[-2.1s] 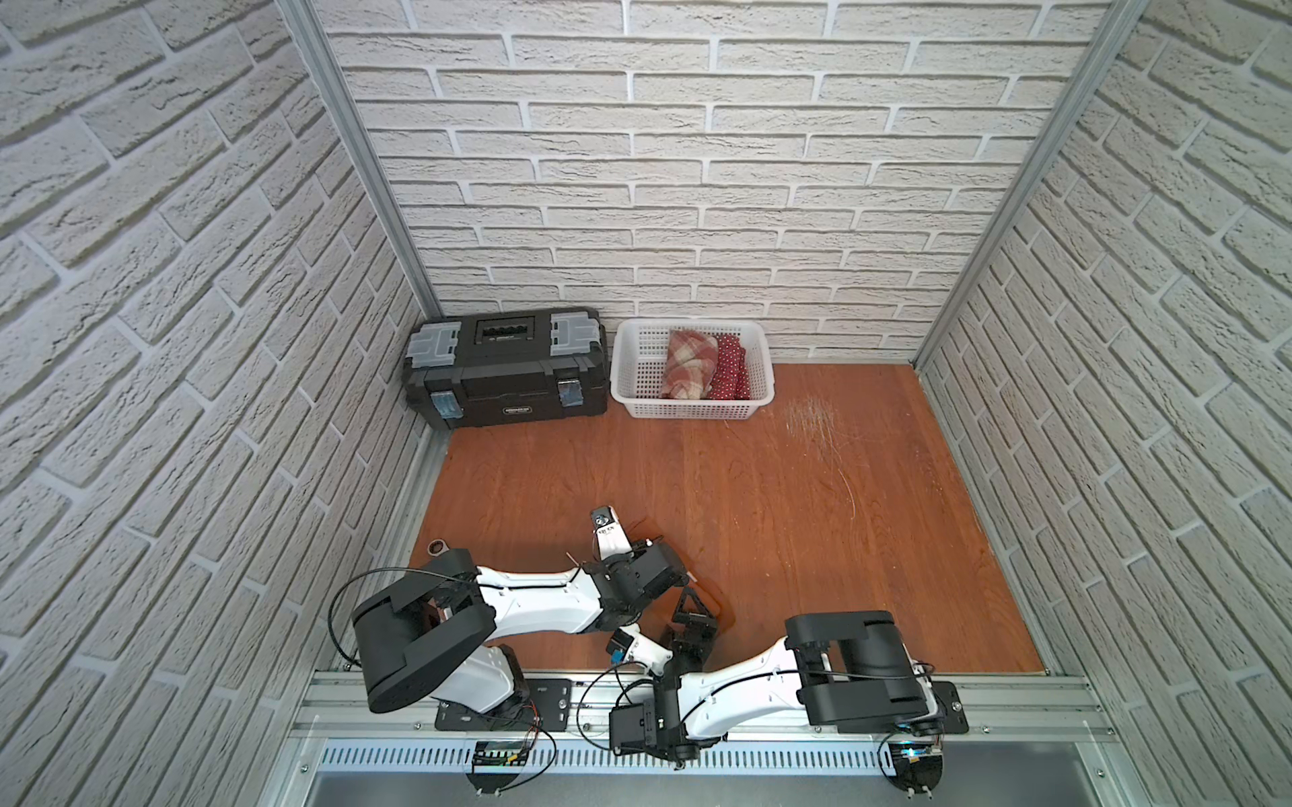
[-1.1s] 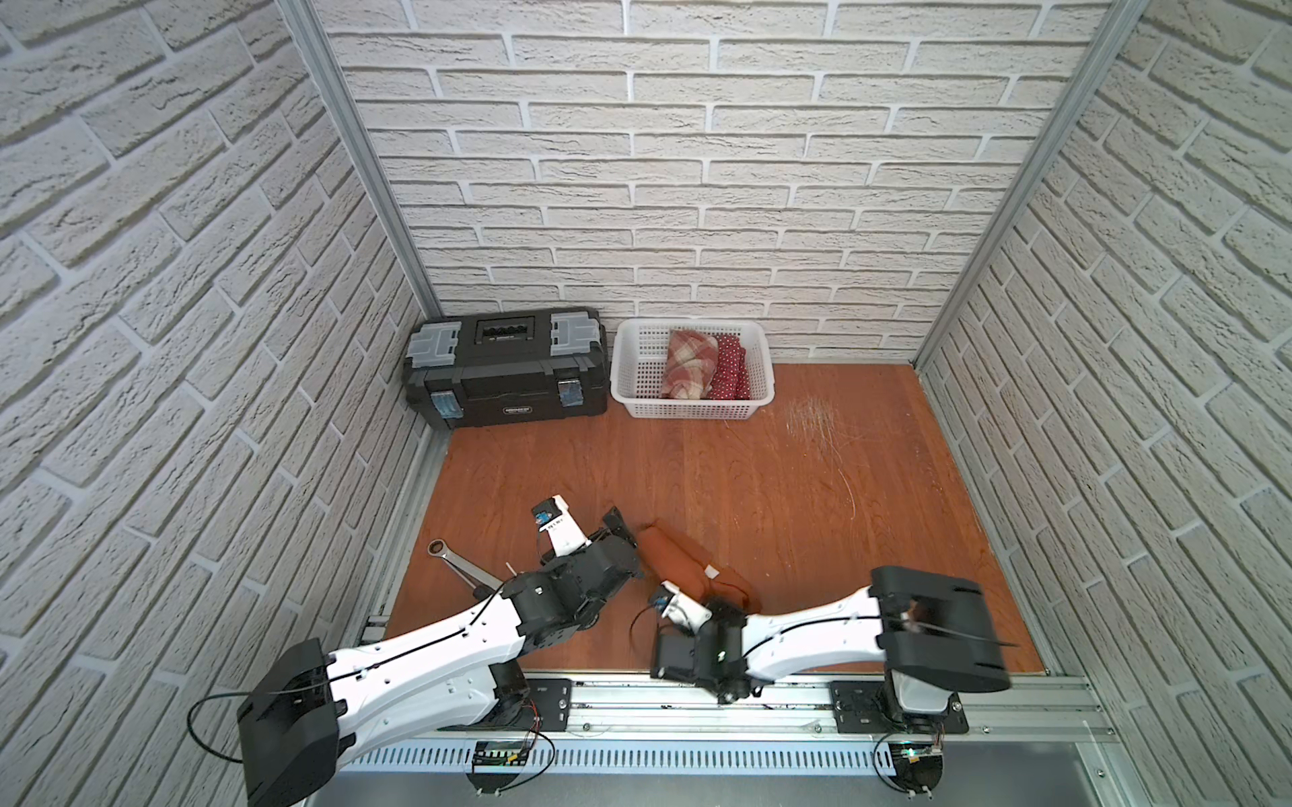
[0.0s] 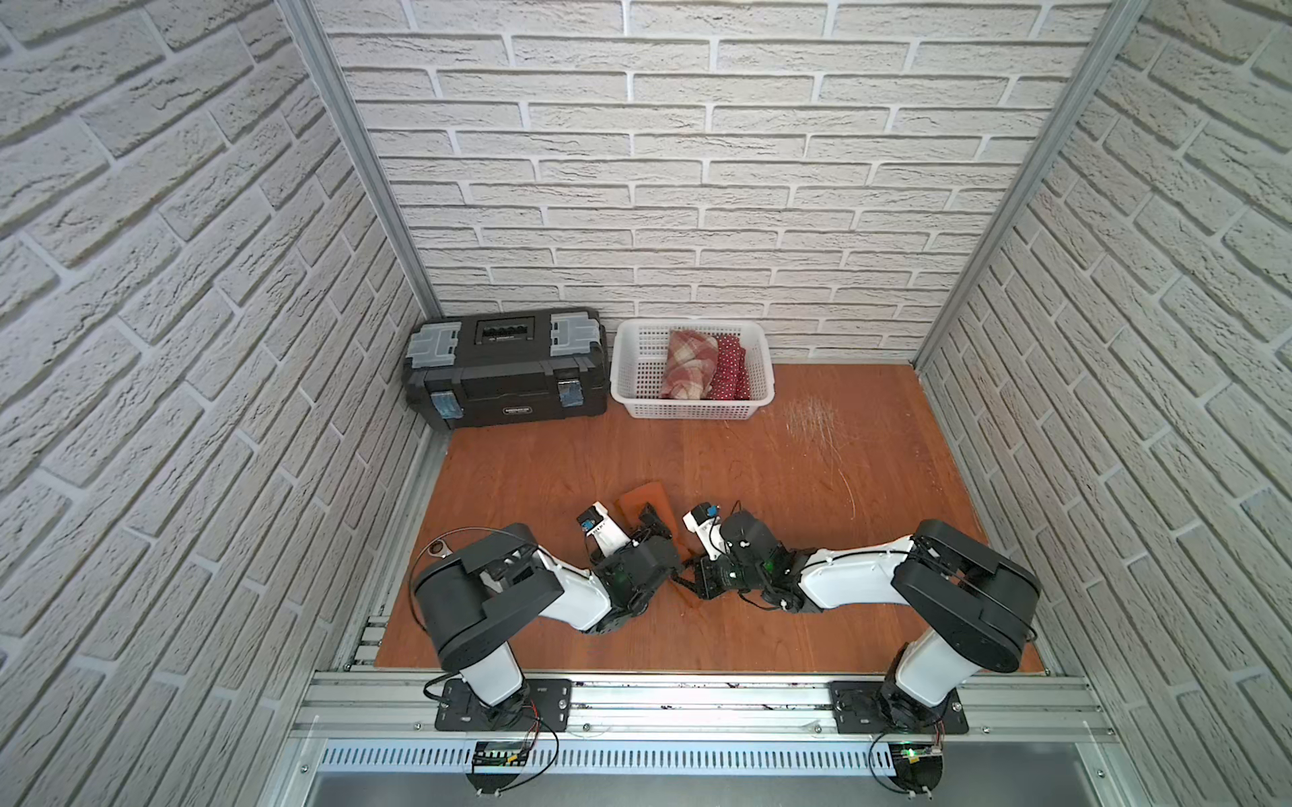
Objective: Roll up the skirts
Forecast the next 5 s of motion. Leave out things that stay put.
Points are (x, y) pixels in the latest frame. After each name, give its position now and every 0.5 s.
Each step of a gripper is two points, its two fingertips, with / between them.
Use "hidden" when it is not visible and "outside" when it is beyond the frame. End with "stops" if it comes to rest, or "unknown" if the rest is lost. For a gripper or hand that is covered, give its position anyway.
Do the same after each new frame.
orange skirt: (662, 529) (664, 529) (670, 525) (662, 516) (661, 530) (655, 518) (652, 462) (681, 418) (675, 428) (670, 437) (666, 444)
white plastic basket: (692, 367) (692, 367) (692, 367) (692, 367) (692, 367) (694, 371) (702, 397) (715, 434) stops
rolled plaid skirt: (690, 365) (690, 365) (690, 365) (690, 365) (690, 365) (692, 370) (700, 397) (712, 438) stops
rolled red polka-dot skirt: (729, 367) (729, 367) (729, 367) (729, 367) (729, 367) (731, 372) (742, 399) (755, 438) stops
robot's left gripper: (616, 537)/(650, 509) (653, 533)/(677, 516) (685, 523)/(690, 519) (666, 503)/(673, 500) (667, 520)/(674, 517) (662, 506)/(668, 504) (655, 435)/(663, 434) (697, 397)/(703, 397) (682, 409)/(688, 408) (676, 432)/(684, 432) (656, 434)/(697, 439)
robot's right gripper: (674, 583)/(679, 581) (673, 581)/(678, 579) (680, 575)/(689, 572) (751, 536)/(790, 532) (759, 389)/(793, 394) (765, 388)/(769, 389) (780, 425)/(786, 427) (794, 466)/(800, 467) stops

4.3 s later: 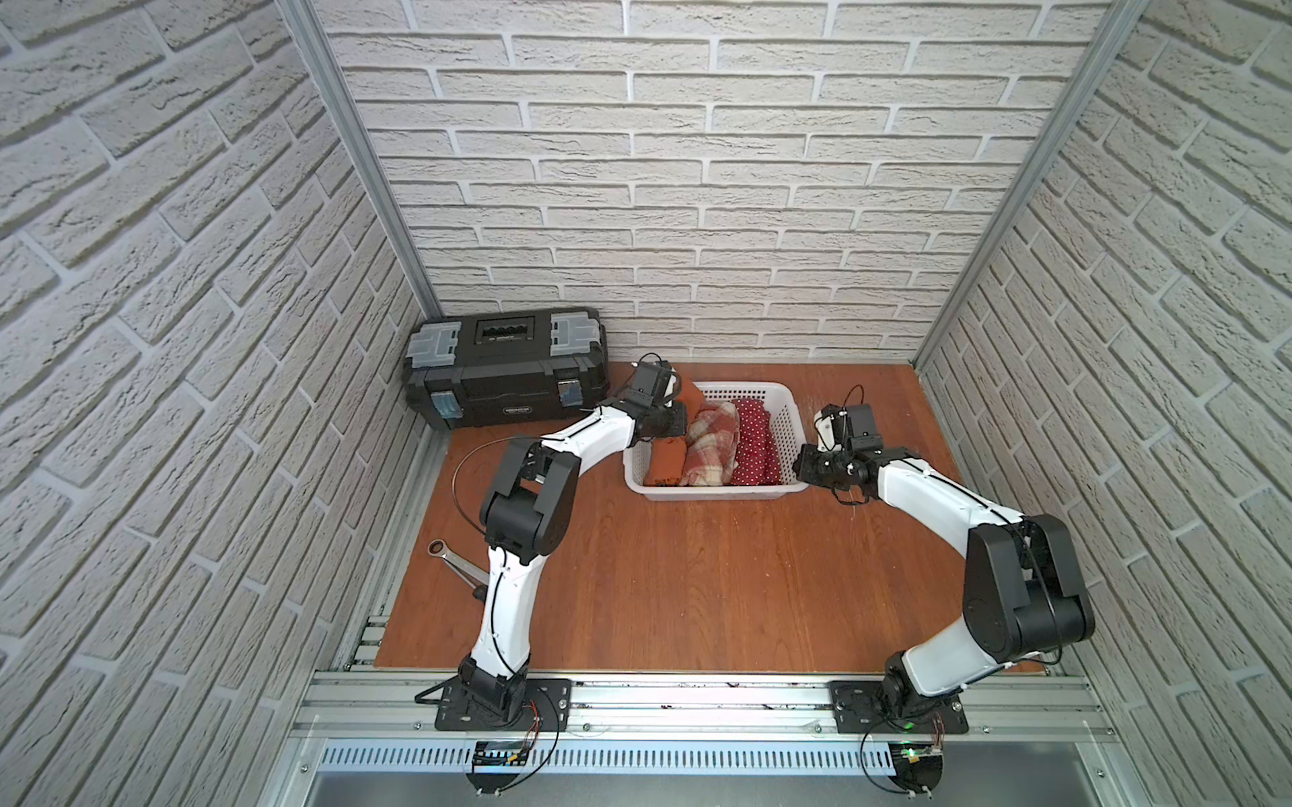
orange skirt: (672, 434) (667, 442) (666, 446) (665, 449) (663, 449) (660, 448) (656, 448) (648, 449) stops
robot's left gripper: (680, 421)/(687, 421) (664, 438)/(686, 438) (645, 421)/(689, 429) (634, 419)/(679, 427) (650, 429)/(694, 433) (645, 430)/(689, 431) (645, 434)/(689, 434) (641, 442)/(684, 440) (636, 445)/(678, 442) (633, 405)/(675, 400) (614, 403)/(658, 396)
robot's right gripper: (793, 467)/(799, 469) (793, 467)/(799, 469) (793, 470)/(798, 471) (791, 470)/(797, 471) (781, 478)/(808, 482) (757, 478)/(776, 475) (650, 494)/(673, 485) (641, 475)/(666, 468) (650, 470)/(651, 470) (647, 471)/(647, 471) (638, 479)/(663, 474)

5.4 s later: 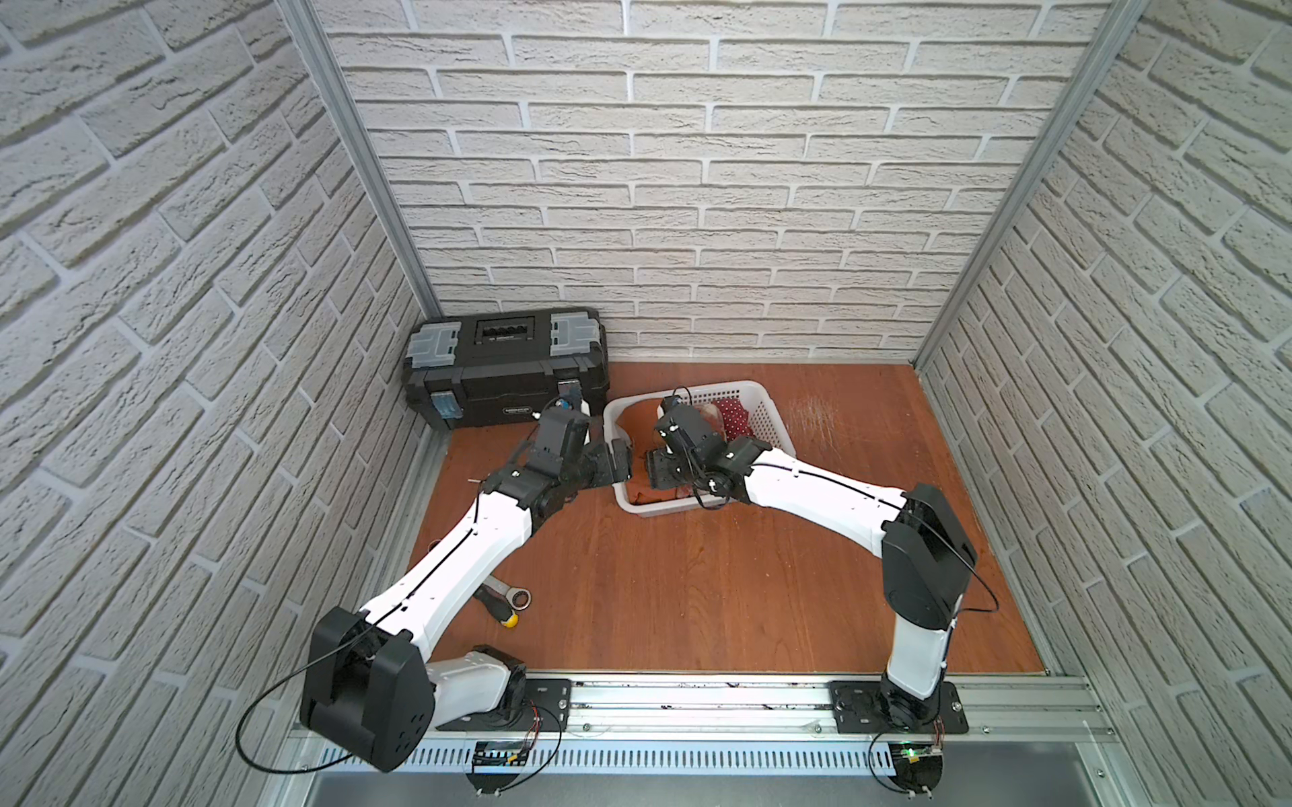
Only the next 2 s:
robot's left gripper: (583, 462)/(631, 452) (516, 445)/(575, 442) (478, 505)/(528, 498) (475, 473)/(524, 464) (479, 475)/(527, 466)
robot's right gripper: (645, 465)/(676, 458) (767, 436)/(828, 421) (839, 482)/(893, 480) (820, 474)/(869, 473) (818, 469)/(866, 467)

